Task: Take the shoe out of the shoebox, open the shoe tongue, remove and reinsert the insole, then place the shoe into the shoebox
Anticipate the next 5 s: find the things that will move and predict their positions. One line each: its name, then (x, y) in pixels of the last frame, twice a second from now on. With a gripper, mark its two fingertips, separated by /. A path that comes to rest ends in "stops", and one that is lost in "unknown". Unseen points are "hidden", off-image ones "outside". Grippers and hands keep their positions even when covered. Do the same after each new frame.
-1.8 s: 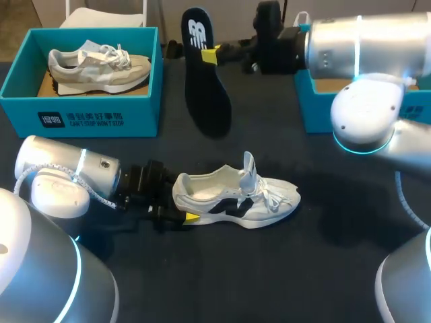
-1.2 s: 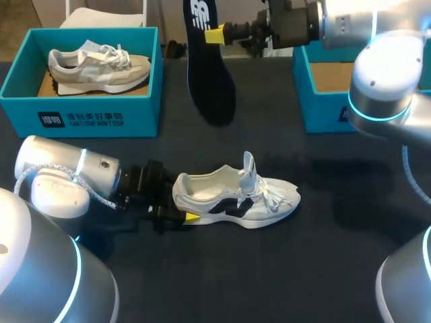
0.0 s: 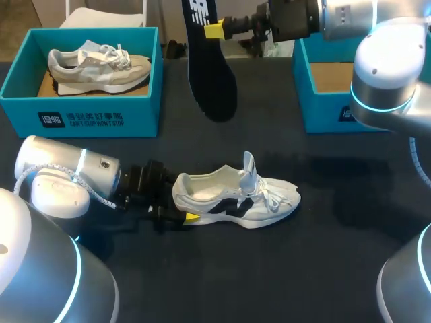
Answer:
black and blue insole: (209, 56) (203, 60) (195, 68) (195, 71) (203, 76) (210, 98) (225, 115) (237, 123) (246, 124) stops
robot's right gripper: (206, 33)/(206, 33) (204, 37)/(204, 37) (193, 41)/(193, 41) (192, 42)/(192, 42) (200, 42)/(201, 42) (208, 66)/(208, 66) (225, 81)/(225, 82) (239, 90)/(239, 90) (246, 92)/(246, 92) stops

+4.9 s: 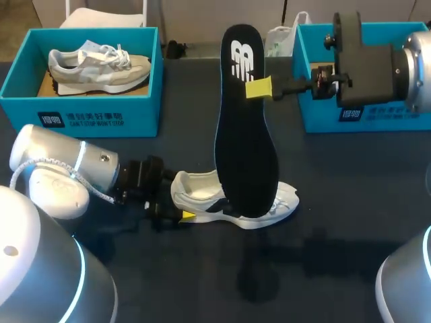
robot's left gripper: (194, 188)/(194, 216) (193, 184)/(192, 211) (193, 181)/(191, 210) (193, 171)/(191, 202) (191, 168)/(184, 198) (192, 167)/(184, 197) (196, 161)/(190, 190) (196, 159)/(192, 188) (199, 157)/(196, 186) (213, 146)/(210, 174) (223, 162)/(220, 183)

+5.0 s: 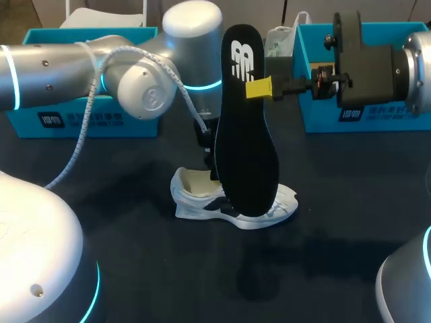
white sneaker: (233, 197) (233, 197) (229, 193) (224, 187) (232, 178) (236, 176) (238, 182) (237, 192) (234, 201) stops
robot's left gripper: (223, 162)/(220, 183) (224, 176)/(222, 185) (222, 182)/(222, 183) (217, 171)/(215, 171) (233, 159)/(231, 160) (245, 164)/(243, 163) (244, 168)/(242, 168) (243, 178)/(241, 177) (245, 188)/(242, 188) (266, 178)/(238, 173) (274, 157)/(238, 154)

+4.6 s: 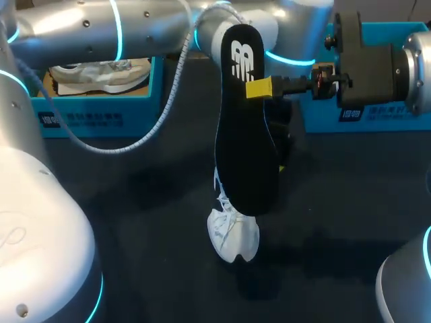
black and blue insole: (246, 124) (246, 124) (264, 110) (302, 105) (313, 99) (304, 89) (301, 86) (285, 88) (260, 91) (242, 94) (233, 95)
robot's left gripper: (270, 174)/(237, 168) (276, 152)/(239, 150) (270, 126)/(234, 130) (253, 102)/(220, 114) (234, 81)/(210, 102) (218, 81)/(200, 106) (217, 73)/(202, 100) (211, 74)/(206, 105) (217, 74)/(218, 105) (226, 70)/(229, 101) (232, 83)/(233, 91)
robot's right gripper: (247, 92)/(247, 93) (247, 92)/(247, 93) (269, 74)/(269, 74) (316, 67)/(316, 68) (321, 62)/(321, 63) (307, 52)/(307, 53) (306, 49)/(306, 50) (290, 55)/(290, 56) (262, 60)/(262, 61) (241, 62)/(241, 62) (234, 64)/(234, 65)

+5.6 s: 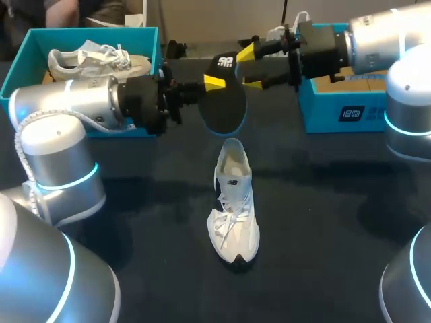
black and blue insole: (223, 96) (206, 100) (203, 101) (203, 105) (198, 96) (201, 91) (204, 88) (205, 93) (212, 106) (224, 107) (230, 107)
robot's left gripper: (224, 86)/(224, 88) (207, 90)/(208, 93) (205, 90)/(206, 93) (205, 92)/(205, 95) (201, 92)/(201, 95) (206, 94)/(205, 96) (206, 92)/(205, 93) (205, 91)/(205, 91) (215, 98)/(215, 97) (226, 98)/(226, 97) (234, 100)/(233, 98)
robot's right gripper: (238, 60)/(244, 79) (268, 65)/(273, 91) (291, 73)/(292, 99) (291, 73)/(292, 100) (291, 73)/(292, 100) (291, 73)/(292, 100) (291, 73)/(292, 100) (291, 73)/(292, 100) (291, 73)/(292, 100) (291, 73)/(292, 100) (287, 77)/(291, 101)

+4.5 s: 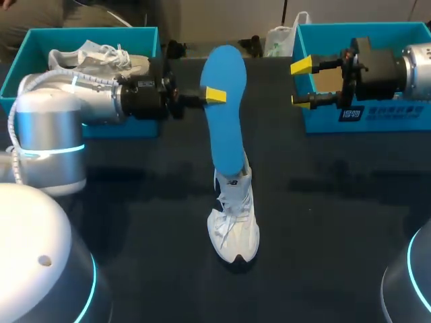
black and blue insole: (224, 107) (230, 107) (236, 106) stops
robot's left gripper: (226, 98)/(226, 97) (234, 100)/(233, 98) (238, 95)/(238, 94) stops
robot's right gripper: (291, 73)/(292, 100) (287, 77)/(291, 101) (274, 69)/(288, 94) (264, 59)/(290, 81) (256, 45)/(293, 64) (247, 53)/(292, 60) (245, 53)/(291, 57) (245, 53)/(291, 57) (243, 53)/(289, 57) (229, 65)/(275, 67) (225, 63)/(271, 65)

